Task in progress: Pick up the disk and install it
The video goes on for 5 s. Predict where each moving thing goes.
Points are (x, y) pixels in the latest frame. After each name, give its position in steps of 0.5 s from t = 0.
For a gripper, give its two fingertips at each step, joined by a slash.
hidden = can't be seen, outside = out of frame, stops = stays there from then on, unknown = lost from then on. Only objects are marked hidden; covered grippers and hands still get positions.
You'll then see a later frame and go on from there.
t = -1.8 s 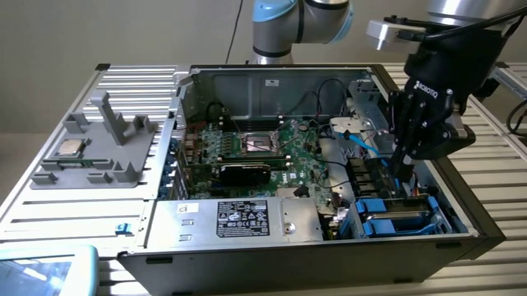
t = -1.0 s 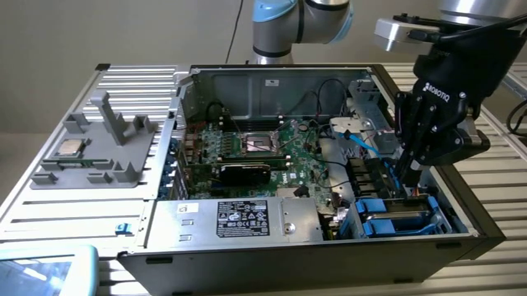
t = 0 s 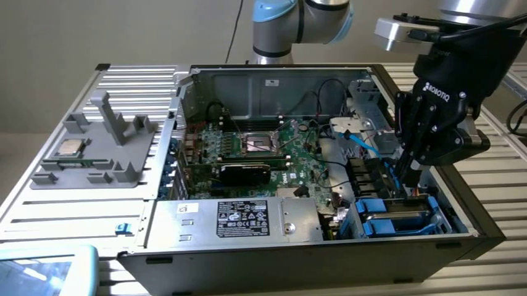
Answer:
gripper: (404, 176)/(407, 179) (404, 177)/(406, 180) (401, 174)/(403, 177) (401, 177)/(403, 180) (401, 180)/(403, 183) (401, 180)/(403, 183) (400, 181)/(402, 184) (398, 182)/(400, 185) stops

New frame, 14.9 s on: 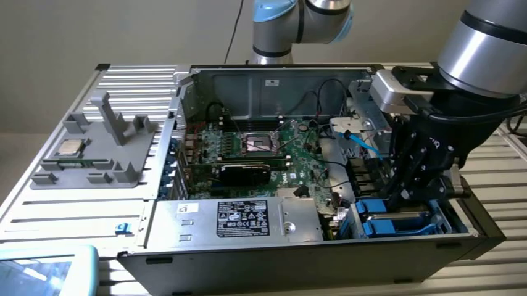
gripper: (394, 192)/(398, 201) (398, 186)/(403, 195) (406, 180)/(411, 188) (415, 176)/(420, 185) (416, 174)/(421, 182) (416, 174)/(422, 182) (416, 174)/(422, 182) (417, 174)/(421, 182) (419, 177)/(419, 178) (414, 170)/(415, 170) (415, 170)/(416, 170)

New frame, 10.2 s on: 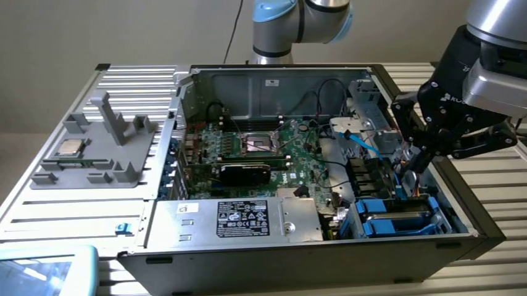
gripper: (417, 166)/(418, 166) (418, 166)/(418, 166) (418, 166)/(419, 166) (418, 166)/(419, 166) (419, 166)/(419, 166) (419, 166)/(419, 166) (418, 167)/(419, 167) (419, 170)/(420, 170) (419, 171)/(419, 172) (417, 174)/(417, 174) (418, 181)/(418, 181)

